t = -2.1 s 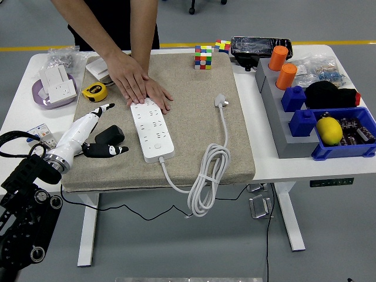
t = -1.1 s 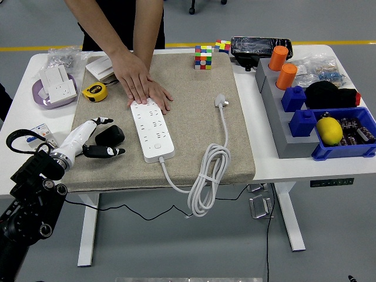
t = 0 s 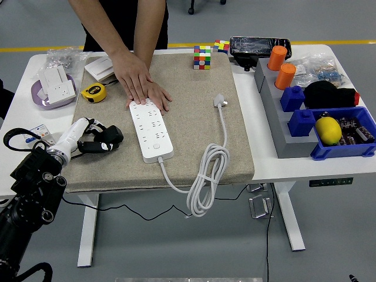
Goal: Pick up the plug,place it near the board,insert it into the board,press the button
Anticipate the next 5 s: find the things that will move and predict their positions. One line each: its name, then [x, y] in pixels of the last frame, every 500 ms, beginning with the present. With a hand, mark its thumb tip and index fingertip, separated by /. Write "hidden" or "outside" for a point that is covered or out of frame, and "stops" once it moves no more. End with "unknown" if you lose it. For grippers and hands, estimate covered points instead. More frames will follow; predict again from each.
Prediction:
black power adapter plug: [109, 137] [109, 135] [114, 130] [121, 121] [134, 106] [146, 110] [141, 119] [138, 121] [137, 120] stops
left robot hand: [118, 146]/[107, 130] [120, 143]/[106, 129] [124, 136]/[112, 123] [130, 127]/[119, 113] [143, 114]/[133, 97] [154, 118]/[145, 99] [150, 127]/[141, 109] [147, 129]/[138, 111] [145, 128]/[136, 111] [144, 128]/[135, 111] [143, 130]/[133, 113]

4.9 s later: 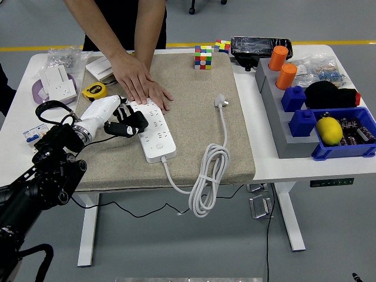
left robot hand: [143, 130]/[133, 113] [143, 130]/[134, 113] [142, 131]/[133, 113] [143, 132]/[134, 114] [146, 134]/[137, 116] [146, 135]/[137, 117] [146, 134]/[138, 115] [146, 135]/[140, 112] [147, 130]/[143, 102] [155, 111]/[141, 89] [162, 123]/[146, 105]

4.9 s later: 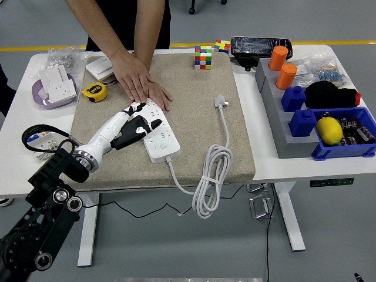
left robot hand: [162, 121]/[146, 103] [162, 129]/[146, 111] [165, 134]/[149, 116] [169, 135]/[153, 116] [174, 134]/[159, 113] [176, 131]/[160, 110] [163, 130]/[145, 108] [160, 140]/[140, 119] [164, 141]/[143, 120] [172, 142]/[155, 121] [179, 143]/[164, 120]

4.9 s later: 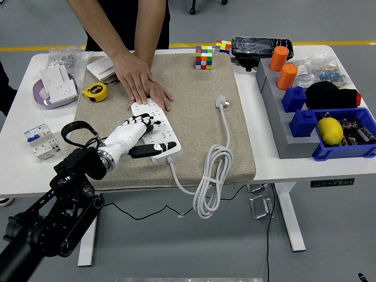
left robot hand: [176, 144]/[161, 122] [189, 138]/[175, 110] [199, 166]/[193, 131] [190, 175]/[199, 145] [172, 166]/[184, 143] [160, 163]/[170, 142] [156, 163]/[165, 144] [157, 163]/[166, 145] [156, 163]/[165, 145] [157, 166]/[166, 146] [157, 143]/[160, 121]

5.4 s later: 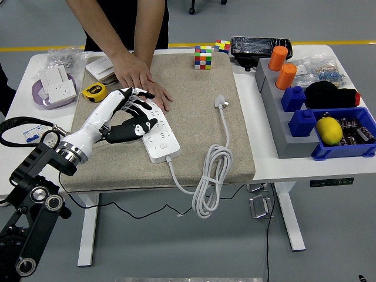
left robot hand: [157, 120]/[154, 96] [135, 96]/[123, 73] [152, 99]/[149, 71] [173, 143]/[183, 117] [159, 163]/[171, 137] [156, 168]/[166, 144] [156, 169]/[166, 145] [156, 169]/[166, 145] [157, 153]/[165, 134] [161, 121]/[163, 106] [161, 104]/[154, 82]

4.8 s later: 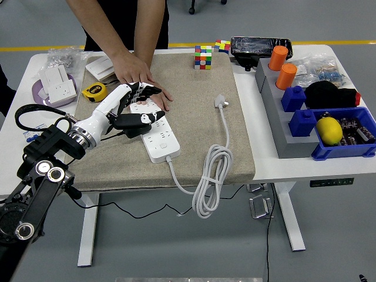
black power adapter plug: [137, 125] [137, 125] [137, 125] [137, 125] [137, 125] [137, 125] [138, 125] [137, 125] [133, 121] [126, 110] [114, 117]
left robot hand: [164, 113]/[162, 90] [156, 91]/[143, 70] [164, 130]/[155, 90] [148, 136]/[142, 101] [145, 137]/[138, 112] [142, 136]/[134, 115] [140, 134]/[132, 116] [140, 135]/[131, 117] [136, 131]/[126, 112] [129, 122]/[117, 103] [117, 128]/[106, 110]

